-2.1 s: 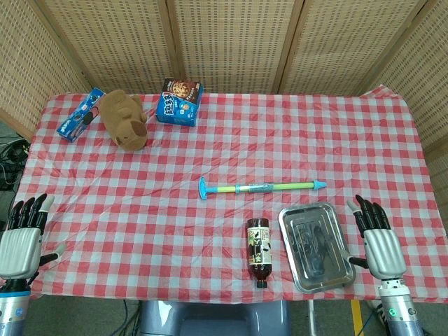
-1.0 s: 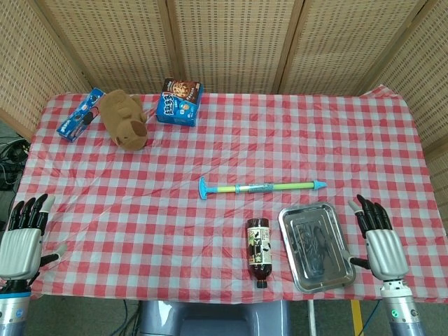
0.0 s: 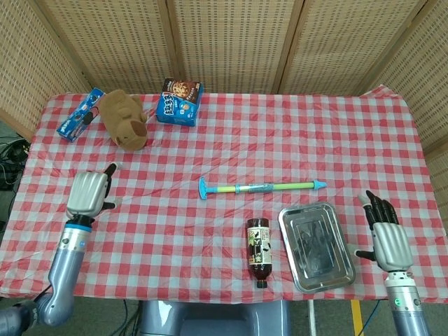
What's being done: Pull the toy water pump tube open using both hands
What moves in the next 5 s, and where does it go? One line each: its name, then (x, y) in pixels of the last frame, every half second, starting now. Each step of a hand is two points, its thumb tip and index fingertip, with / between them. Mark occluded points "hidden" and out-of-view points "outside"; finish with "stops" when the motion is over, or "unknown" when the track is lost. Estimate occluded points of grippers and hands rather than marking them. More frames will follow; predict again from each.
blue and green toy water pump: (262, 188) (262, 188) (262, 188) (262, 188) (262, 188) (262, 188) (262, 188) (260, 190) (251, 179) (223, 176) (201, 176)
left robot hand: (120, 200)/(120, 166) (154, 183)/(158, 160) (186, 182)/(191, 164) (202, 189)/(207, 173) (213, 194)/(216, 179) (215, 196)/(219, 183) (214, 196)/(217, 183) (211, 194)/(214, 181) (199, 186)/(203, 172) (169, 181)/(170, 165) (148, 176)/(149, 162)
right robot hand: (349, 246)/(359, 195) (351, 244)/(363, 194) (357, 241)/(370, 192) (358, 240)/(372, 191) (358, 240)/(372, 191) (358, 240)/(372, 191) (358, 239)/(372, 191) (359, 240)/(373, 191) (354, 242)/(368, 192) (344, 240)/(355, 189) (326, 221)/(335, 168)

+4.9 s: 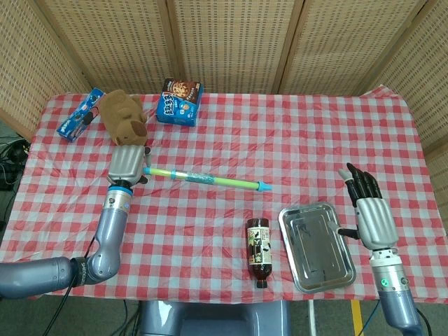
blue and green toy water pump: (201, 178) (201, 165) (202, 155) (208, 159) (216, 162) (217, 164) (216, 166) (215, 167) (218, 167) (221, 170) (222, 170)
left robot hand: (148, 178)/(149, 164) (148, 167)/(146, 155) (146, 160)/(144, 147) (154, 162)/(152, 149) (161, 165)/(160, 153) (163, 166)/(161, 154) (162, 166)/(160, 154) (160, 167)/(158, 155) (157, 168)/(155, 157) (142, 174)/(141, 162) (132, 175)/(131, 164)
right robot hand: (330, 224)/(339, 170) (312, 211)/(317, 158) (294, 194)/(295, 153) (281, 189)/(282, 160) (277, 189)/(277, 165) (275, 187)/(276, 165) (275, 185)/(276, 165) (277, 182)/(281, 167) (288, 182)/(290, 167) (309, 182)/(311, 167) (319, 180)/(322, 165)

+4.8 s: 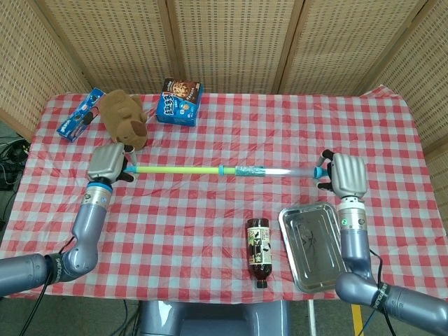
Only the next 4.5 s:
blue and green toy water pump: (222, 170) (223, 169) (225, 167) (218, 172) (214, 186) (215, 183) stops
left robot hand: (136, 176)/(134, 165) (127, 174)/(125, 163) (125, 174)/(123, 162) (122, 180)/(120, 167) (123, 180)/(123, 155) (119, 190)/(116, 148) (92, 220)/(84, 175) (80, 232)/(67, 188) stops
right robot hand: (315, 181)/(318, 165) (326, 178)/(329, 164) (331, 175)/(335, 160) (330, 181)/(335, 160) (327, 189)/(334, 156) (330, 199)/(340, 154) (340, 225)/(351, 177) (344, 235)/(359, 190) (354, 224)/(366, 202) (351, 223)/(361, 213)

